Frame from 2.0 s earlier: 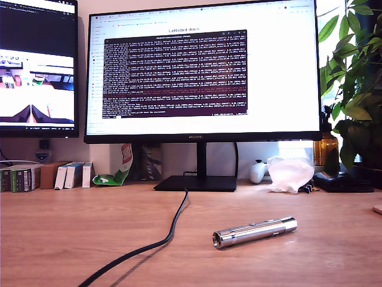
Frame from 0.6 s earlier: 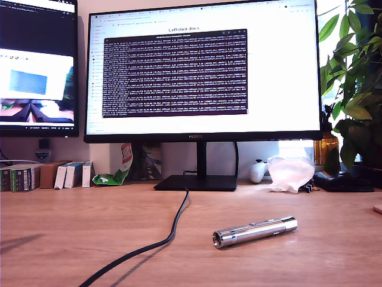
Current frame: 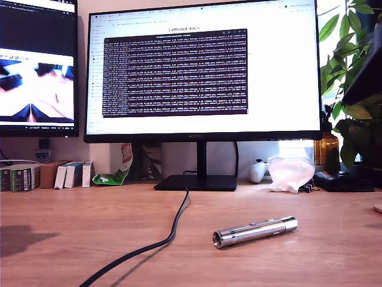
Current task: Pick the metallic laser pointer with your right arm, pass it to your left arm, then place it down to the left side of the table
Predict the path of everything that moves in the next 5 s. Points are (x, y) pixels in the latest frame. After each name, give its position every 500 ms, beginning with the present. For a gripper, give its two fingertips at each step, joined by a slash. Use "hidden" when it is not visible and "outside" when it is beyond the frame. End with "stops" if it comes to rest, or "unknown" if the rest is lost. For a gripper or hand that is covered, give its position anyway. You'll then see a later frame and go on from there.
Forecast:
metallic laser pointer: (255, 233) (255, 233) (255, 233) (255, 233) (258, 233) (215, 155) hidden hidden hidden hidden hidden
right gripper: (344, 106)/(341, 103) (305, 149)/(300, 145) (266, 192)/(258, 186) (270, 218)/(260, 209) (270, 242)/(261, 230) (222, 159)/(222, 150) outside outside outside outside outside

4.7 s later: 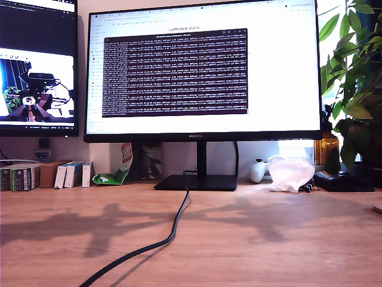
metallic laser pointer: hidden hidden hidden (2, 111) hidden hidden (3, 200) (12, 213) (20, 216) stops
left gripper: outside outside outside (16, 107)/(23, 104) outside outside (2, 201)/(9, 196) (6, 207)/(20, 203) (49, 121)/(58, 118) (50, 102)/(55, 100) (36, 62)/(40, 60)
right gripper: outside outside outside (253, 17)/(248, 13) (246, 14)/(241, 8) (238, 8)/(233, 3) (234, 5)/(229, 1) (230, 4)/(226, 1) outside (278, 25)/(275, 23) (335, 38)/(330, 35)

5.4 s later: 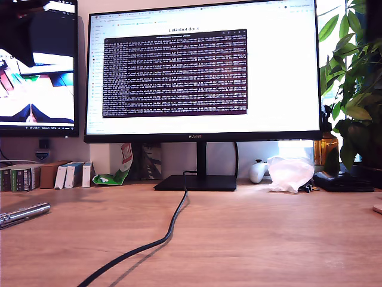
left gripper: (30, 67)/(35, 65) outside (7, 65)/(11, 63) outside outside outside outside outside outside outside outside

